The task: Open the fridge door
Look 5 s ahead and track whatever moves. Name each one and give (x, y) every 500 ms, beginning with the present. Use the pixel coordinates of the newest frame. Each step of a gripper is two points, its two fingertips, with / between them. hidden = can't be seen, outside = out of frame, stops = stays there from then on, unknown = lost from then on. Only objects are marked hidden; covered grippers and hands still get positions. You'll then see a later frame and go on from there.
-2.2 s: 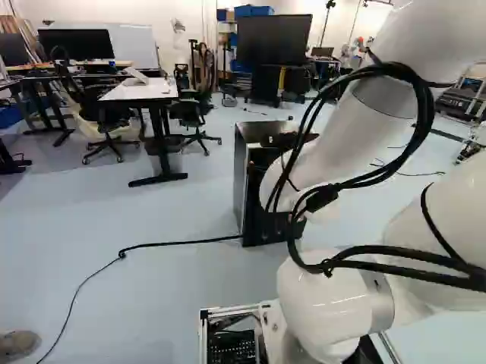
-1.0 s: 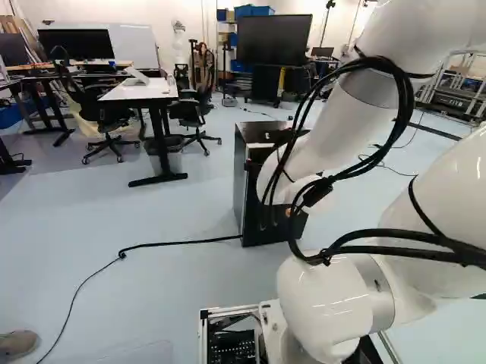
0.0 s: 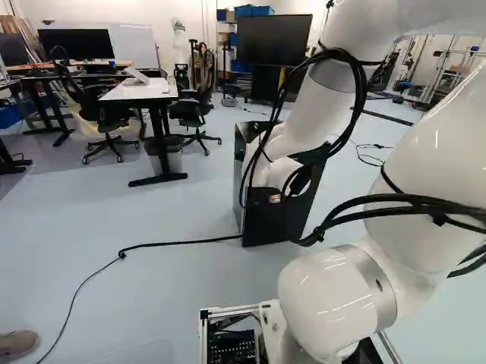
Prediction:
robot's right gripper: (241, 155)/(272, 155) (236, 152)/(267, 154) (234, 150)/(264, 155) (232, 151)/(261, 158) (231, 155)/(258, 163) (236, 156)/(261, 167) (246, 155)/(270, 169) (244, 153)/(267, 167) stops

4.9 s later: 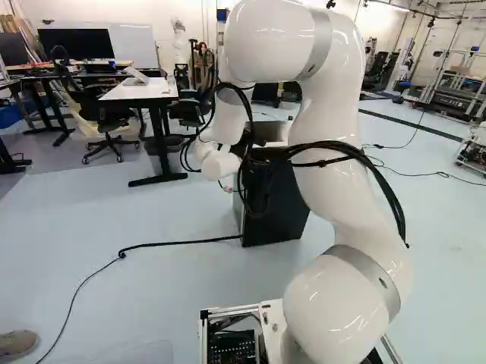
black fridge door: (281, 196) (281, 196) (281, 196) (283, 196) (286, 203) (288, 207) (290, 209) (296, 213) (303, 216) (311, 219) (322, 221)
long black cable: (123, 253) (123, 253) (123, 253) (123, 253) (123, 253) (123, 253) (123, 253) (124, 254) (126, 255) (129, 256) (137, 260)
robot's right gripper: (243, 154)/(267, 164) (246, 153)/(270, 164) (249, 153)/(273, 164) (254, 154)/(278, 165) (258, 160)/(284, 170) (262, 166)/(290, 176) (269, 173)/(299, 184) (280, 181)/(313, 193) (294, 188)/(329, 203) (312, 192)/(348, 211) (331, 196)/(367, 220)

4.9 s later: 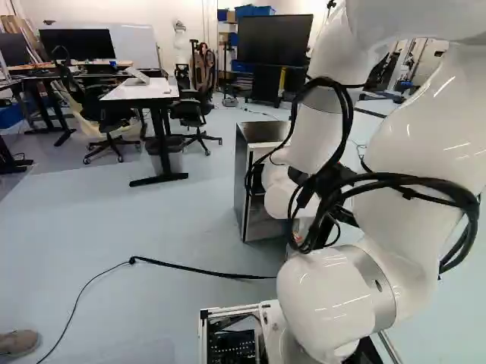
black fridge door: (320, 221) (332, 221) (342, 220) (349, 218) (353, 216) stops
long black cable: (135, 259) (142, 265) (150, 270) (157, 277) (164, 283) (169, 289) (173, 294) stops
robot's right gripper: (328, 196)/(363, 218) (347, 199)/(382, 226) (366, 202)/(398, 232) (377, 195)/(404, 225) (386, 188)/(408, 216) (391, 182)/(409, 208) (391, 181)/(409, 208) (378, 179)/(403, 204) (356, 174)/(387, 195) (343, 172)/(375, 190) (339, 170)/(371, 187)

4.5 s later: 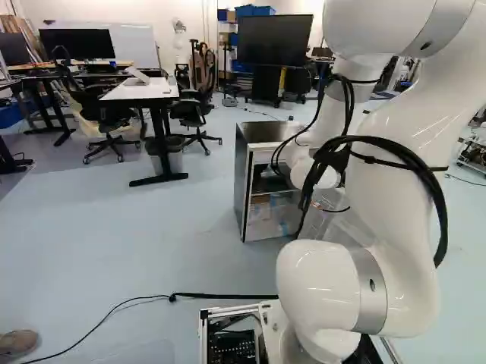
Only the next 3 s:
robot's right gripper: (343, 172)/(375, 190) (339, 170)/(371, 187) (327, 165)/(360, 181) (309, 160)/(342, 172) (286, 158)/(319, 165) (268, 160)/(301, 163) (256, 163)/(290, 164)

